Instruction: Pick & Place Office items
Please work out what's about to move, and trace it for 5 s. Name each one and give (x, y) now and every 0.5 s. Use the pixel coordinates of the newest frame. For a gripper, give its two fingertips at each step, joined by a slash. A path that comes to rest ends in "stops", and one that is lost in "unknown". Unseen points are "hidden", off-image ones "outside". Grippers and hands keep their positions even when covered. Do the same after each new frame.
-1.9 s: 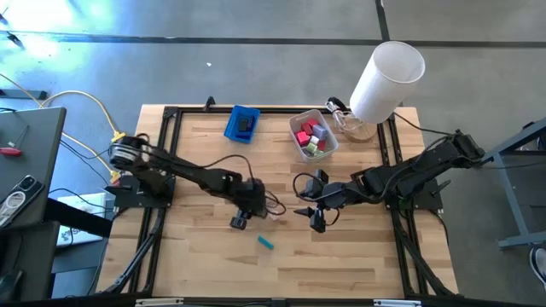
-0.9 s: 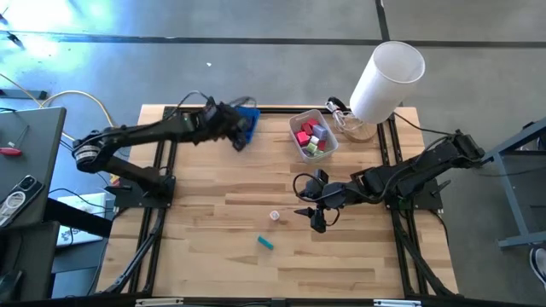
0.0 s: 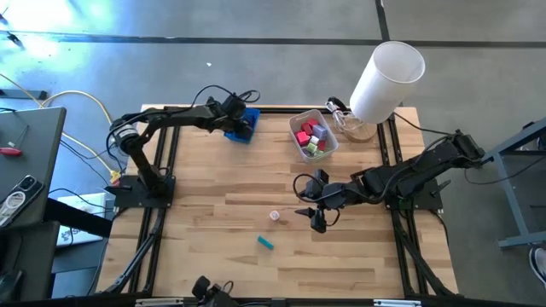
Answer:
robot's left gripper: (237, 124)/(244, 128) (237, 124)/(245, 129) (247, 128)/(253, 137) (257, 163)/(259, 174) (263, 172)/(263, 190) (268, 198)/(262, 216) (274, 205)/(267, 222) (278, 207)/(270, 224) (279, 209)/(272, 224) (279, 208)/(273, 220) (278, 209)/(275, 216)

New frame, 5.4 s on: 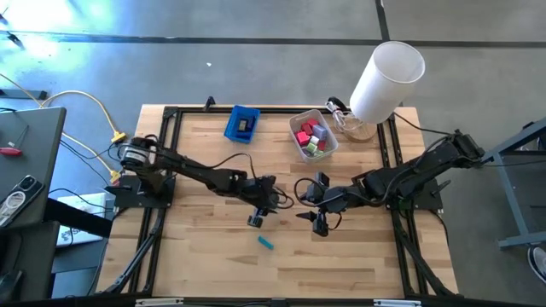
robot's left gripper: (279, 204)/(277, 211) (277, 190)/(276, 197) (277, 193)/(277, 201) (277, 195)/(277, 202) (277, 194)/(277, 201) stops
robot's right gripper: (297, 215)/(299, 201) (297, 215)/(298, 201) (289, 212)/(289, 198) (285, 200)/(287, 186) (278, 202)/(280, 188) (276, 210)/(277, 195) (274, 209)/(275, 194) (273, 209)/(273, 194) (274, 206)/(273, 198) stops

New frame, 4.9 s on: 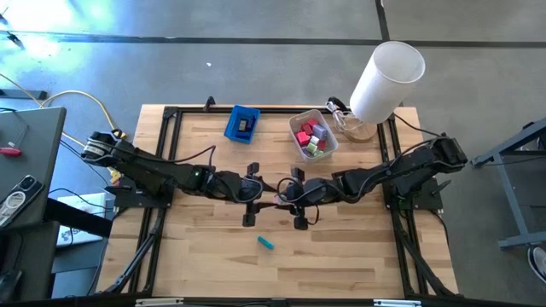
robot's left gripper: (279, 191)/(278, 202) (278, 190)/(277, 209) (273, 192)/(273, 210) (270, 199)/(268, 217) (270, 201)/(269, 219) (270, 204)/(268, 221) (270, 204)/(268, 222) (270, 205)/(268, 222) (270, 204)/(268, 222) (261, 220)/(254, 237) (261, 230)/(253, 246)
robot's right gripper: (276, 206)/(276, 199) (282, 207)/(283, 200) (307, 182)/(310, 176) (319, 149)/(324, 145) (323, 141)/(328, 138) (323, 143)/(328, 140) (324, 141)/(329, 138) (321, 143)/(327, 139) (315, 139)/(324, 134) (312, 142)/(319, 135) (303, 160)/(308, 152)

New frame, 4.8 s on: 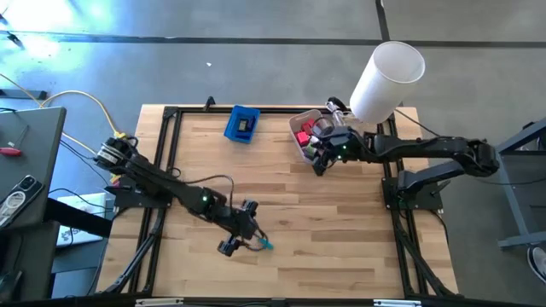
teal stick: (265, 243) (265, 243) (265, 243) (266, 243) (269, 235) (275, 218) hidden hidden hidden hidden hidden
robot's left gripper: (259, 227)/(251, 243) (264, 234)/(255, 249) (266, 234)/(258, 246) (263, 237)/(260, 242) (262, 239)/(260, 241) (269, 216)/(268, 219) (258, 145)/(259, 148) (235, 121)/(237, 122) stops
robot's right gripper: (305, 154)/(311, 146) (301, 166)/(306, 157) (299, 168)/(304, 159) (299, 168)/(303, 159) (299, 172)/(303, 163) (306, 190)/(309, 180) stops

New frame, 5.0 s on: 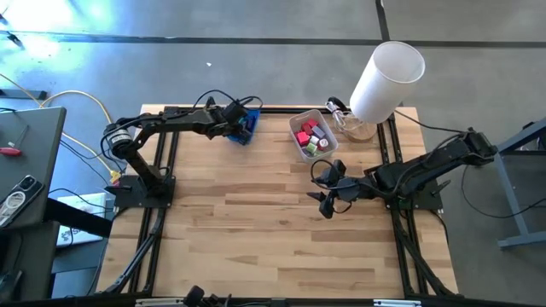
robot's left gripper: (233, 124)/(237, 126) (233, 125)/(236, 127) (233, 125)/(236, 128) (233, 127)/(239, 132) (232, 121)/(239, 127) (224, 140)/(230, 147) (222, 144)/(224, 146) (223, 146)/(223, 146) (225, 152)/(225, 152) (226, 161)/(226, 161) (228, 172)/(228, 172)
robot's right gripper: (308, 193)/(312, 182) (308, 193)/(312, 182) (308, 193)/(312, 182) (308, 193)/(312, 182) (308, 193)/(312, 182) (303, 196)/(306, 184) (307, 189)/(307, 185) (316, 183)/(316, 183) (327, 199)/(327, 199) (333, 209)/(333, 209) (337, 206)/(337, 206)

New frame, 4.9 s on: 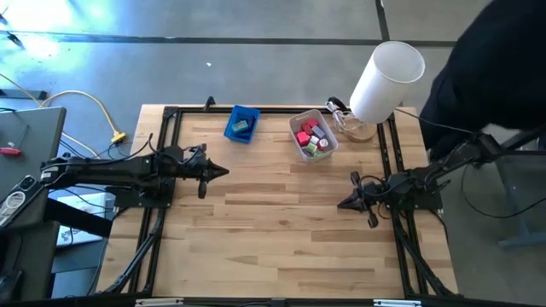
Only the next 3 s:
robot's left gripper: (228, 171)/(228, 171) (226, 178)/(226, 178) (216, 168)/(216, 168) (212, 174)/(212, 174) stops

